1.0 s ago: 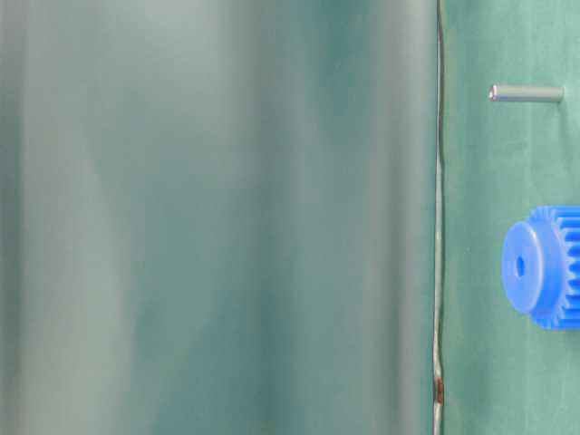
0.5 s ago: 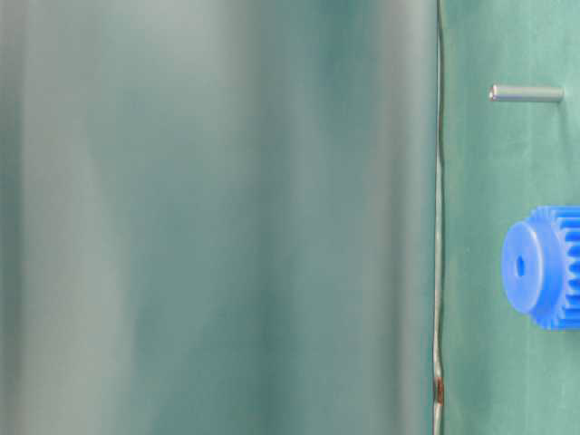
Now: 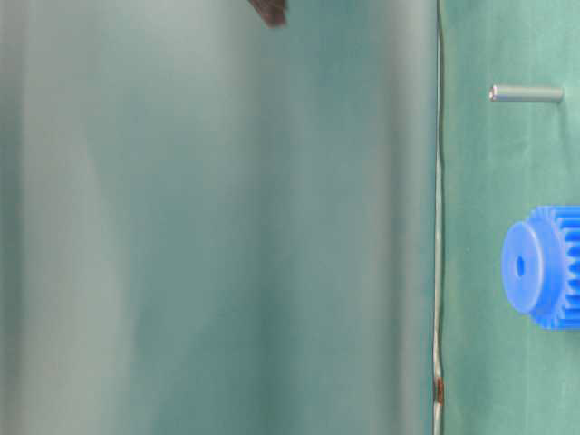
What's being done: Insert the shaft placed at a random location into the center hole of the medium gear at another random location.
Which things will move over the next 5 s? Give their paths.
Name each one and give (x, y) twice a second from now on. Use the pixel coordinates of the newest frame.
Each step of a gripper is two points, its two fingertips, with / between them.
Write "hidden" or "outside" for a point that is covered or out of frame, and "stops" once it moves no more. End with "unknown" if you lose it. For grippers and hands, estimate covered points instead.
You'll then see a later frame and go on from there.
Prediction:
silver metal shaft: (527, 93) (527, 93) (527, 93) (502, 94) (477, 95) (452, 96) (441, 109) (436, 152) (439, 243) (452, 267) (478, 266)
black robot gripper: (279, 24)/(271, 24) (433, 85)/(414, 84) (508, 103)/(484, 95) (481, 103)/(463, 95) (453, 102)/(441, 96) (424, 102)/(420, 96) (412, 115)/(408, 109) (408, 158)/(403, 152) (410, 250)/(406, 242) (422, 274)/(418, 266) (446, 274)/(442, 266)

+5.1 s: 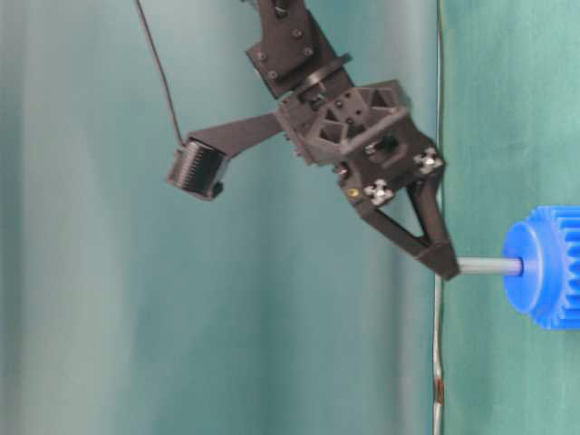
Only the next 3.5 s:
silver metal shaft: (484, 266) (519, 266) (539, 268) stops
black robot gripper: (452, 274)/(448, 266) (489, 274)/(484, 266) (510, 280)/(504, 269) (515, 281)/(509, 270) (518, 283)/(508, 268) (508, 289)/(480, 262) (419, 278)/(389, 256) (395, 244)/(367, 223)

